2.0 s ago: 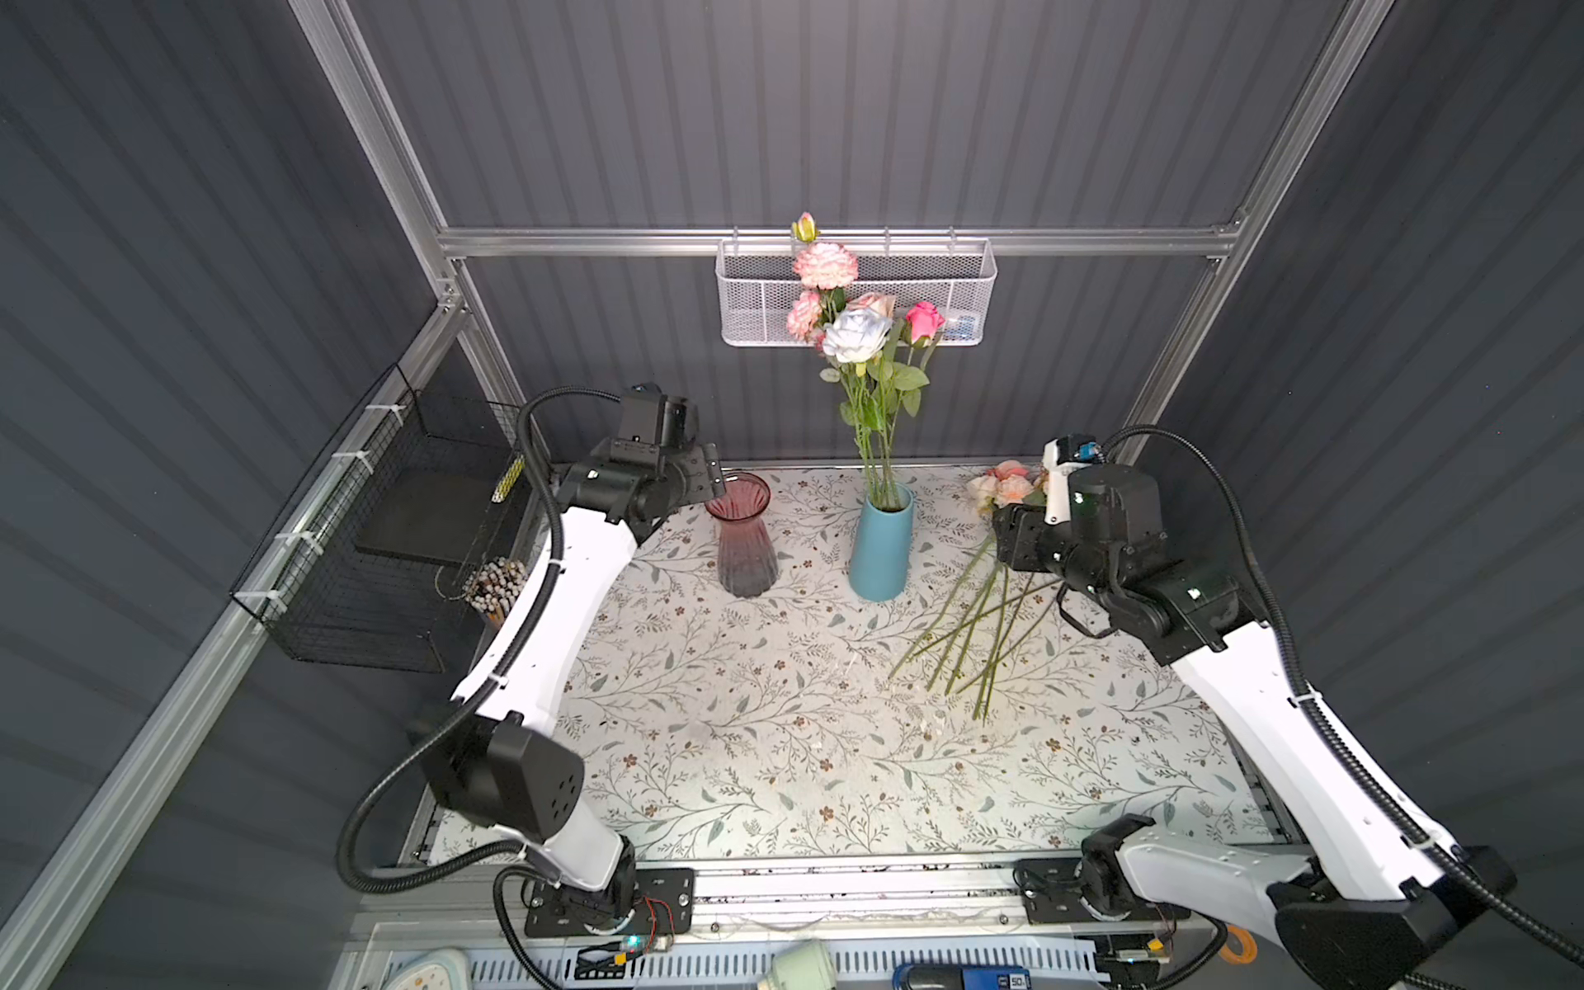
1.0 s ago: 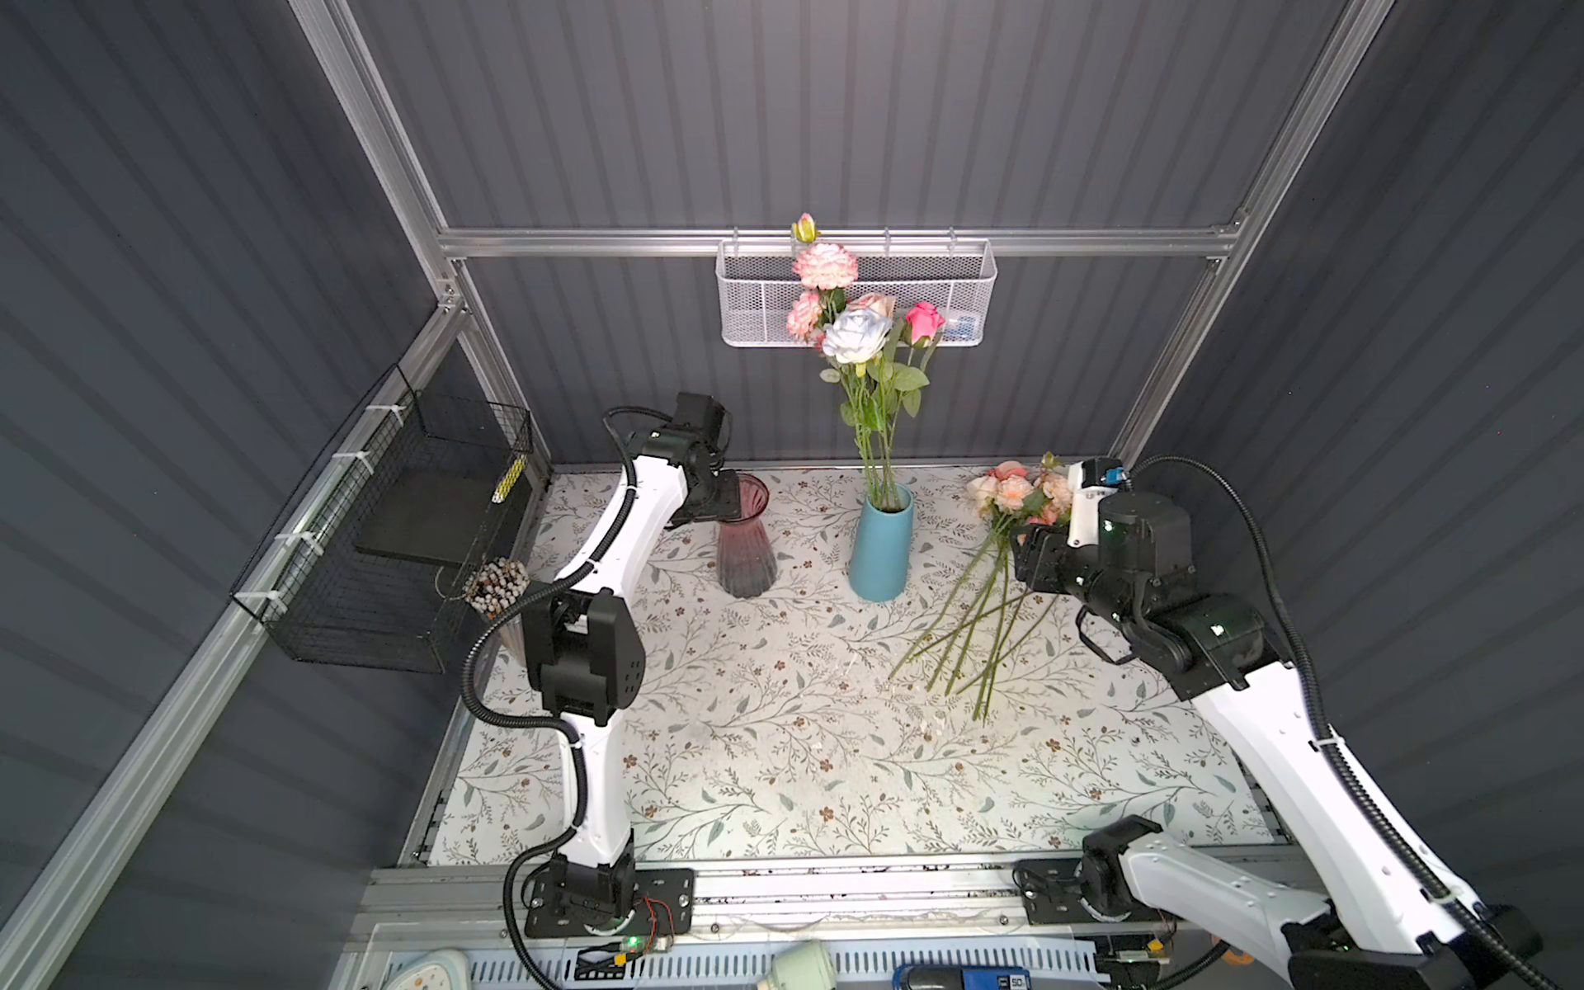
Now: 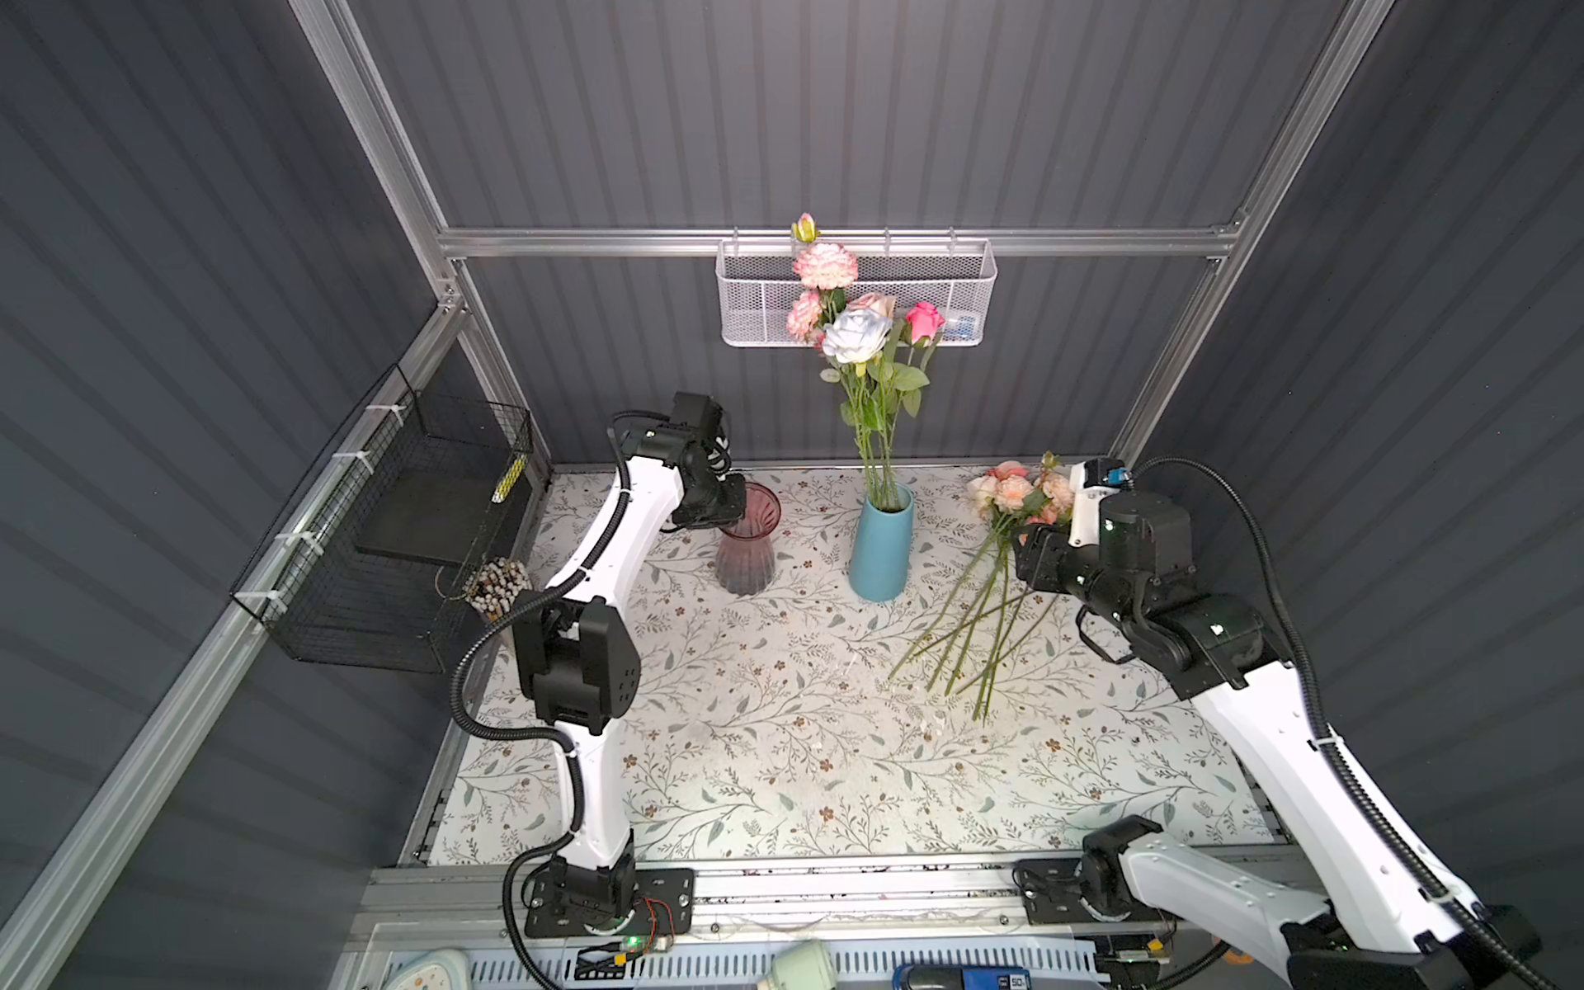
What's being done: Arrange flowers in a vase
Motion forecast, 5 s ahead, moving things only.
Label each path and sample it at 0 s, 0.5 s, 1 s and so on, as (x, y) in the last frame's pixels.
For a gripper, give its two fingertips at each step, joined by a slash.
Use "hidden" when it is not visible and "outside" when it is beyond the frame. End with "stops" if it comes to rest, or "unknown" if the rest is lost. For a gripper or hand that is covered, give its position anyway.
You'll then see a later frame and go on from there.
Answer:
pink glass vase: (745, 540) (756, 561) (780, 601) (804, 641) (815, 639) (825, 637) stops
cream peony stem: (983, 544) (983, 544) (983, 544) (983, 544) (983, 544) (983, 544) (983, 544) (983, 544) (983, 544) (983, 543) (1022, 500)
left gripper: (743, 500)/(735, 517) (748, 524)/(740, 541) (771, 565)/(762, 581) (795, 606)/(785, 621) (808, 581)/(800, 601) (821, 555)/(815, 581) (805, 560)/(802, 592) (748, 606)/(751, 646) (756, 602)/(760, 642) (765, 595)/(768, 635) (765, 590)/(768, 632)
right gripper: (1017, 535)/(1020, 567) (1017, 532)/(1019, 564) (1016, 527)/(1018, 559) (1015, 522)/(1017, 554) (1015, 520)/(1017, 552) (1015, 518)/(1017, 551) (1011, 520)/(1016, 550) (1001, 525)/(1014, 552) (986, 525)/(1000, 548) (985, 527)/(994, 539) (1013, 497)/(1018, 507)

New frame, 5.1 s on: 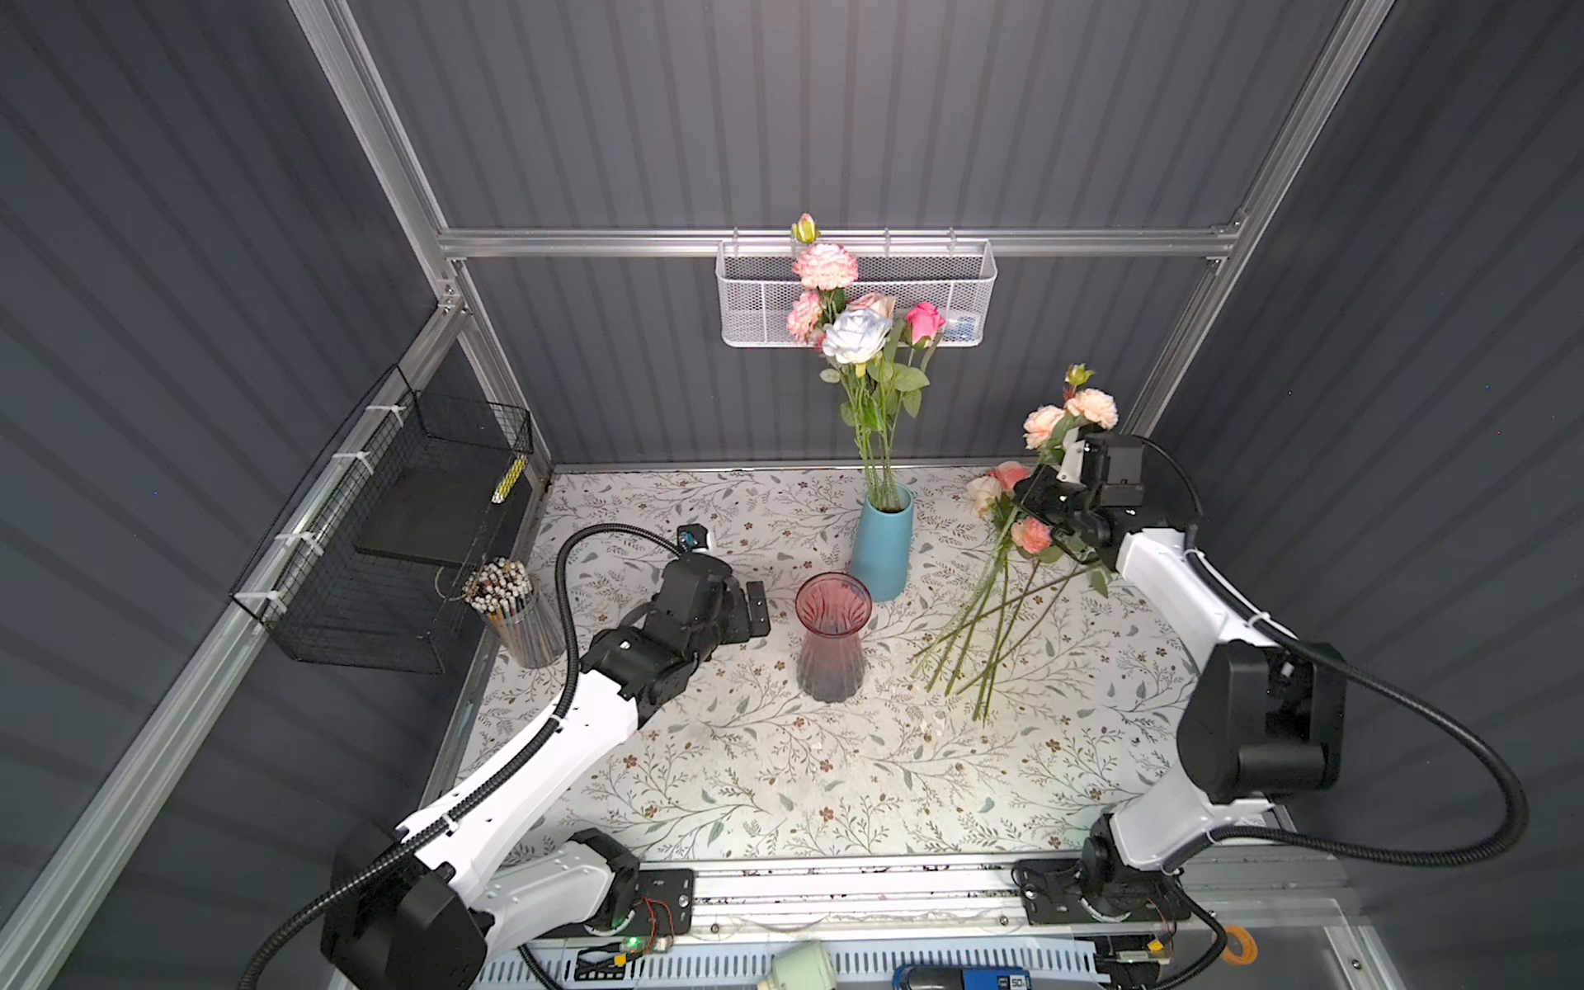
cream peony stem: (1032, 490) (1094, 426) (1045, 360) (958, 387) (884, 450) (854, 474) stops
left gripper: (765, 589)/(767, 631) (752, 612)/(759, 654) (750, 618)/(757, 660) (753, 618)/(759, 660) (758, 617)/(761, 659) (768, 616)/(767, 659) (781, 615)/(774, 660) (794, 614)/(782, 660) stops
right gripper: (1020, 490)/(1025, 500) (1051, 461)/(1056, 473) (991, 398)/(1000, 410) (926, 422)/(935, 435) (878, 487)/(884, 499) (890, 519)/(897, 534) (942, 531)/(952, 550) (994, 542)/(1007, 565) (1011, 548)/(1024, 569) (1004, 549)/(1015, 565) (1001, 533)/(1010, 545)

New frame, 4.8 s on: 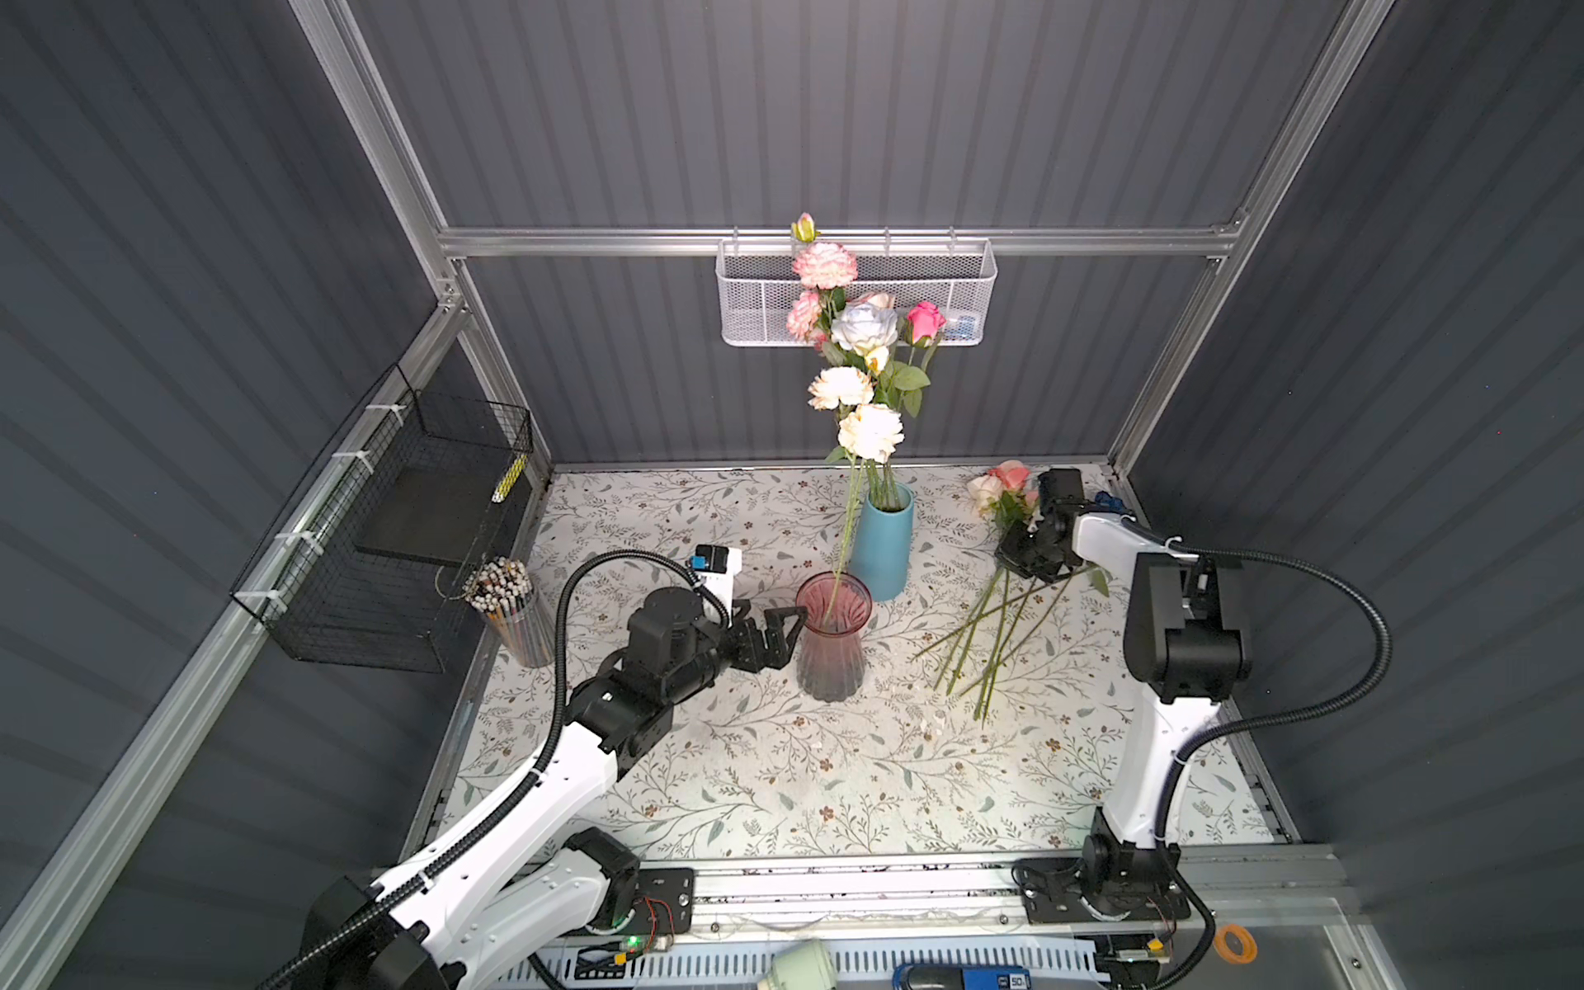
peach-pink peony stem: (1015, 572) (1022, 515) (1032, 445) (996, 380) (923, 438) (888, 510) stops
left gripper: (804, 609)/(789, 656) (797, 602)/(784, 651) (752, 590)/(748, 643) (729, 594)/(731, 648) (733, 595)/(736, 647) (745, 594)/(747, 643) (754, 584)/(755, 633) (764, 573)/(763, 623) (780, 577)/(773, 625) (804, 601)/(786, 646) (822, 620)/(796, 663)
right gripper: (1000, 549)/(1010, 562) (1003, 509)/(1010, 519) (1000, 472)/(1008, 480) (957, 412)/(966, 421) (892, 468)/(900, 476) (861, 522)/(866, 532) (888, 545)/(896, 572) (915, 568)/(925, 612) (944, 575)/(956, 625) (976, 560)/(990, 597) (999, 544)/(1014, 570)

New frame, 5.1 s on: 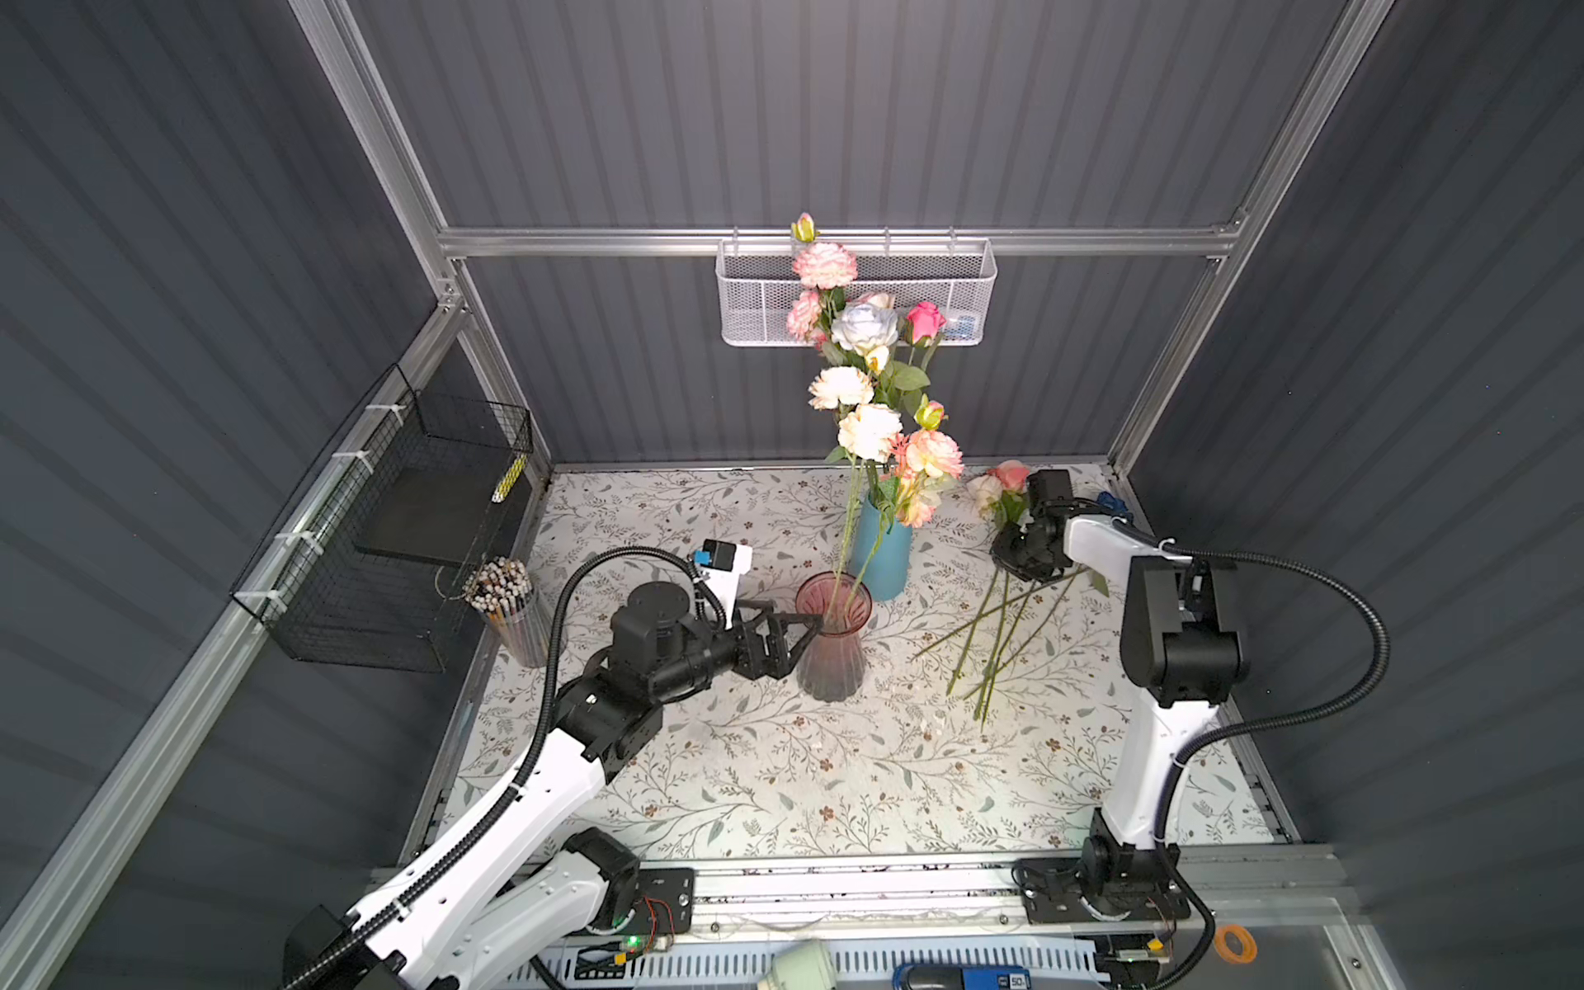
large coral rose: (993, 554) (993, 554) (993, 554) (1003, 518) (1014, 483) (1051, 436) (1073, 394) (1050, 353) (926, 348) (869, 406) (840, 462)
left gripper: (819, 619)/(795, 663) (824, 621)/(797, 663) (824, 621)/(799, 661) (824, 618)/(799, 658) (824, 614)/(799, 656) (817, 605)/(794, 651) (773, 593)/(764, 644) (722, 587)/(727, 642) (714, 591)/(719, 647) (735, 592)/(738, 644) (749, 590)/(750, 642)
right gripper: (995, 542)/(1010, 567) (990, 540)/(1002, 562) (993, 549)/(1000, 559) (995, 533)/(1001, 543) (997, 516)/(1002, 526) (1016, 501)/(1021, 511) (1017, 481)/(1023, 490) (986, 460)/(994, 468) (905, 442)/(912, 449) (867, 480)/(874, 487) (847, 531)/(855, 538)

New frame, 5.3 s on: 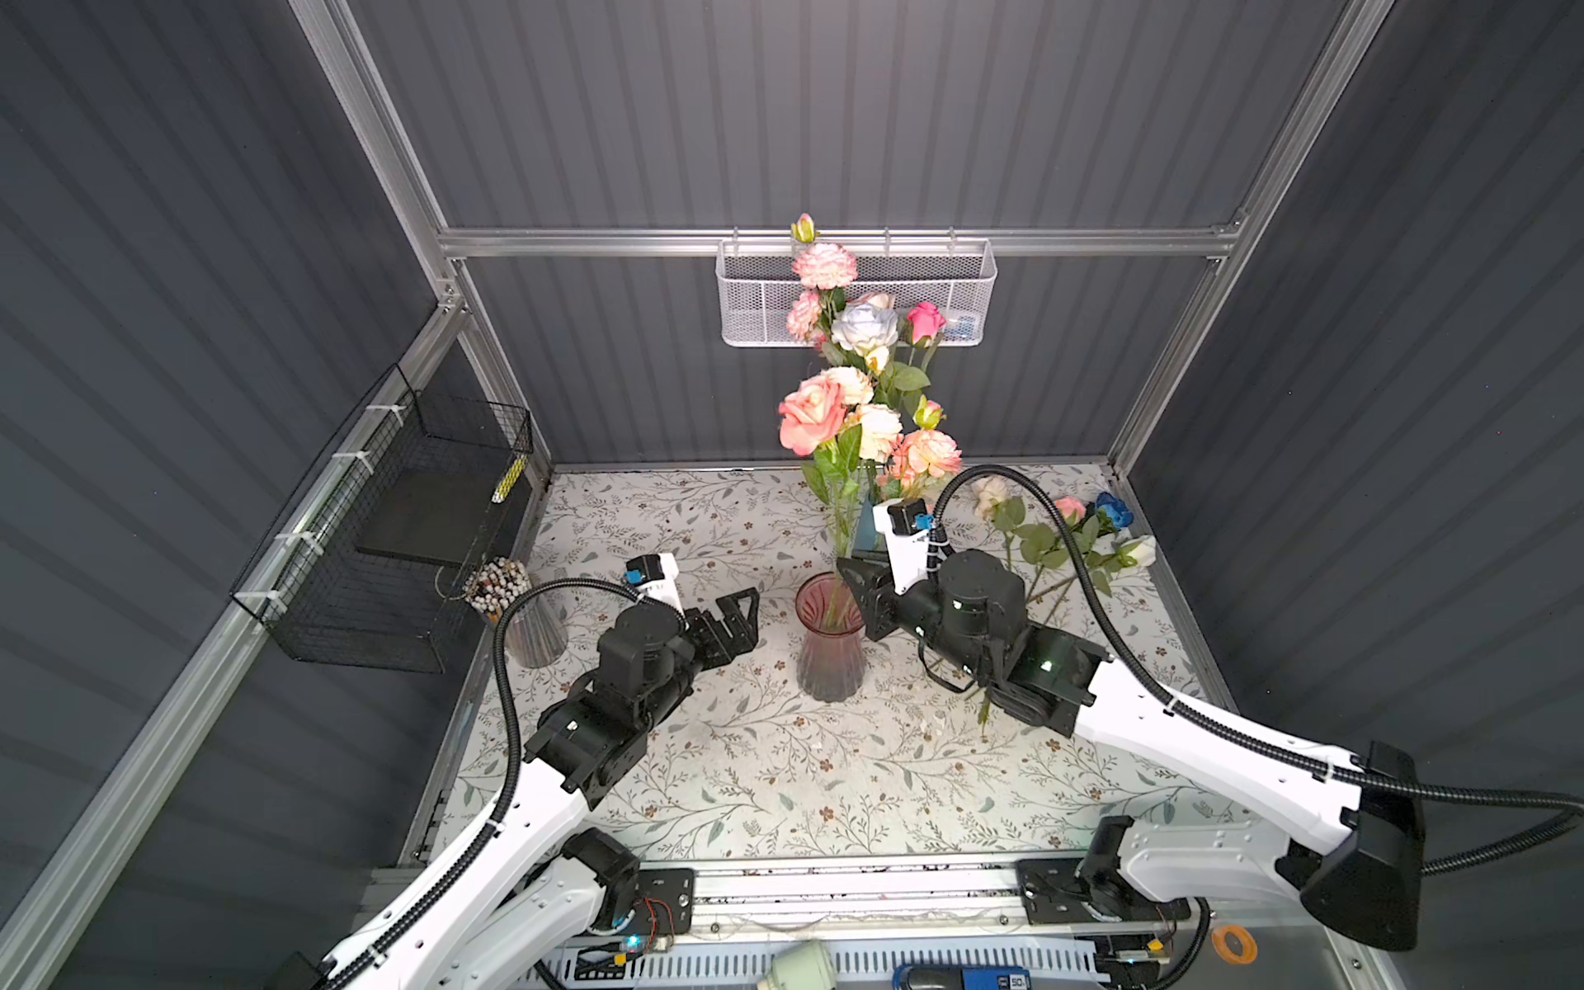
white rose: (1059, 589) (1059, 589) (1059, 589) (1059, 589) (1059, 589) (1059, 589) (1059, 589) (1058, 584) (1055, 567) (1069, 522) (1066, 447)
left gripper: (755, 589)/(755, 641) (765, 589)/(762, 639) (762, 589)/(757, 643) (783, 604)/(772, 654) (799, 616)/(785, 663) (797, 616)/(783, 663) (795, 616)/(780, 663) (795, 615)/(780, 662) (792, 611)/(778, 660) (774, 598)/(764, 650) (743, 592)/(742, 646)
right gripper: (837, 562)/(844, 569) (846, 567)/(861, 609) (918, 579)/(941, 636) (991, 592)/(1012, 632) (1046, 597)/(1065, 625) (1035, 582)/(1051, 610) (1032, 582)/(1044, 599) (1038, 578)/(1047, 589) (1041, 568)/(1048, 577) (1044, 541)/(1051, 549) (1023, 496)/(1031, 504)

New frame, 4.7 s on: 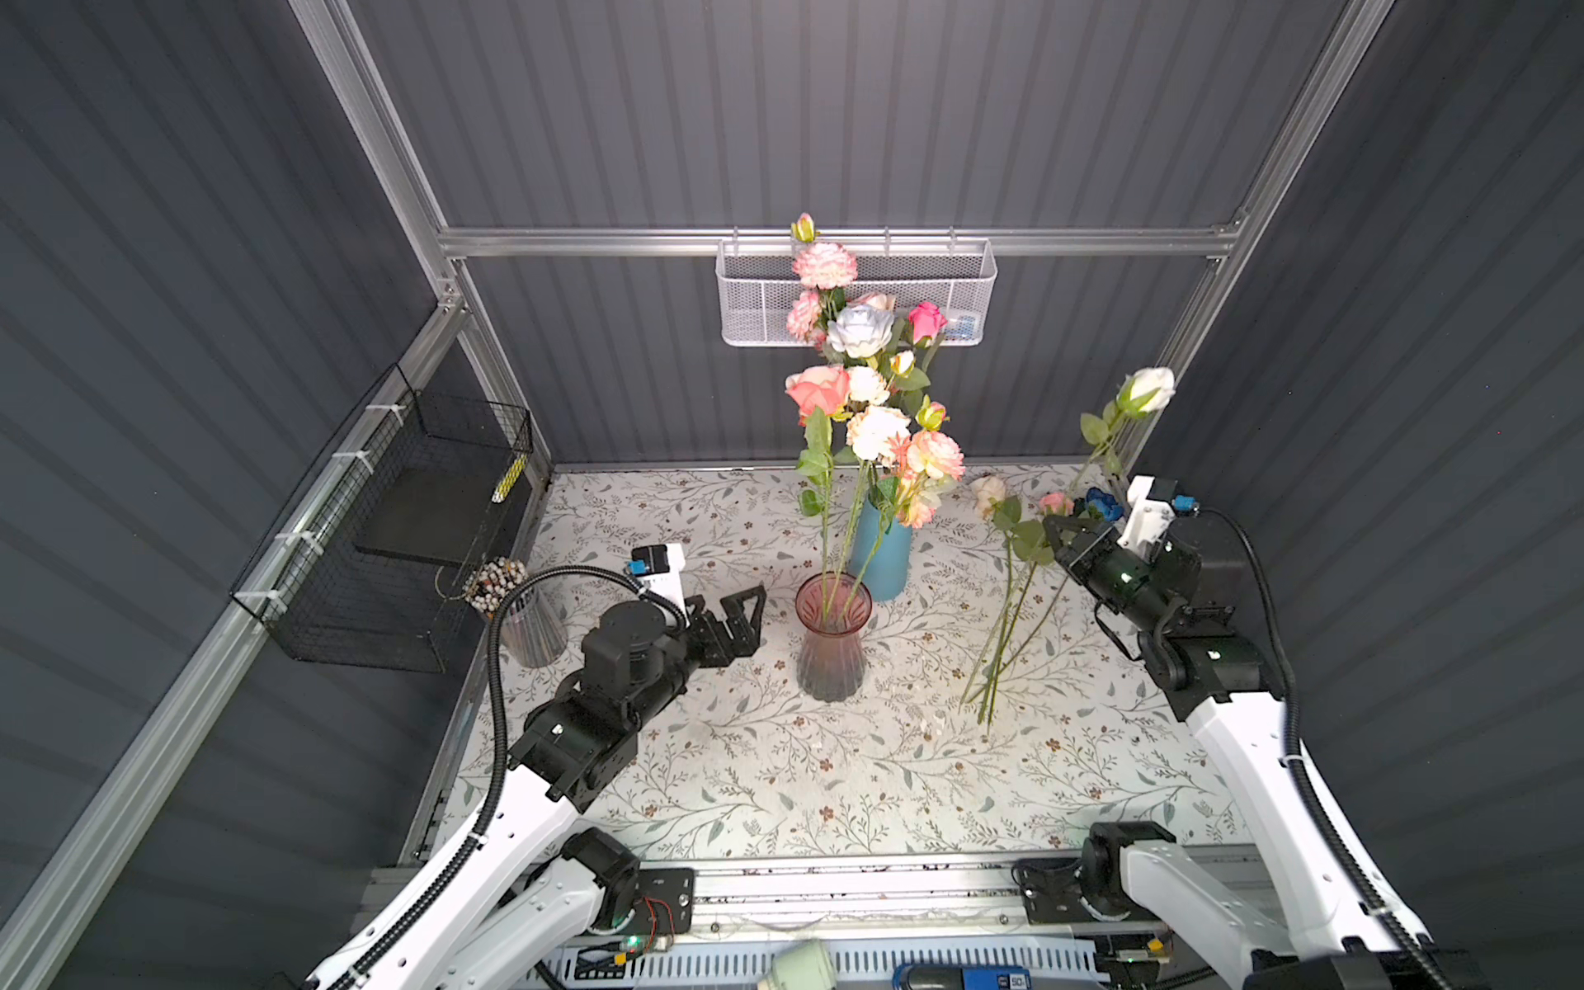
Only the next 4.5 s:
white rose: (1079, 497) (1057, 413) (938, 342) (901, 339) (882, 422) (883, 505) (887, 527) stops
left gripper: (762, 589)/(755, 643) (730, 594)/(733, 648) (738, 599)/(738, 653) (747, 601)/(745, 656) (752, 599)/(749, 652) (758, 599)/(756, 649) (766, 599)/(764, 647) (772, 597)/(769, 643) stops
right gripper: (1047, 525)/(1054, 532) (1007, 478)/(1015, 485) (903, 423)/(911, 431) (859, 408)/(869, 413) (844, 487)/(852, 492) (841, 524)/(849, 531) (850, 544)/(862, 573) (894, 557)/(904, 598) (960, 565)/(963, 610) (1012, 572)/(1010, 619)

